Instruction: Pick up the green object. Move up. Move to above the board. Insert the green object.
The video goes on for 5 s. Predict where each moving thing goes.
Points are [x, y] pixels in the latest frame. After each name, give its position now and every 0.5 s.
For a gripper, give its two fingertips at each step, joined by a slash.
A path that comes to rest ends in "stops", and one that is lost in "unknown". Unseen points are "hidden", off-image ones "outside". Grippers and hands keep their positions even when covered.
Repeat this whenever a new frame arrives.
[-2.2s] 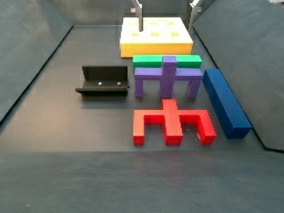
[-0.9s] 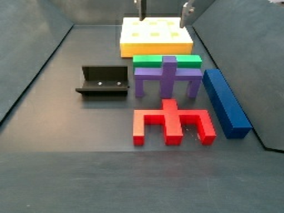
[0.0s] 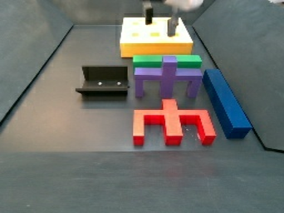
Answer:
gripper: [148, 24]/[169, 35] [153, 33]/[163, 47] [161, 42]/[164, 55] [168, 53]/[171, 67] [168, 57]/[171, 72] [165, 57]/[168, 72] [166, 56]/[167, 71] [165, 56]/[168, 71] [166, 60]/[167, 67] [167, 60]/[168, 67] [167, 57]/[169, 64]

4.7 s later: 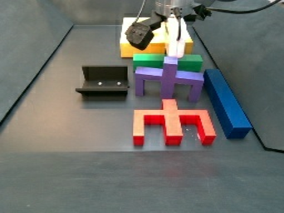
green bar: [168, 63] [168, 62] [169, 51] [172, 17] hidden hidden hidden hidden hidden hidden hidden
gripper: [167, 59]/[168, 66] [167, 58]/[169, 65] [167, 50]/[168, 56] [171, 16]/[173, 20] outside outside outside outside outside outside outside

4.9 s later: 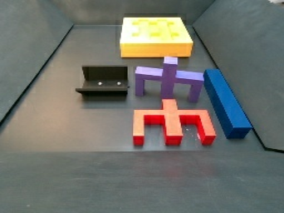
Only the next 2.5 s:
green bar: hidden [168, 1] [165, 8] [164, 18] [164, 23] [166, 25]
gripper: outside outside [157, 6]/[168, 6] [155, 19]/[166, 18] [157, 21]/[167, 21] [158, 22]/[168, 23]

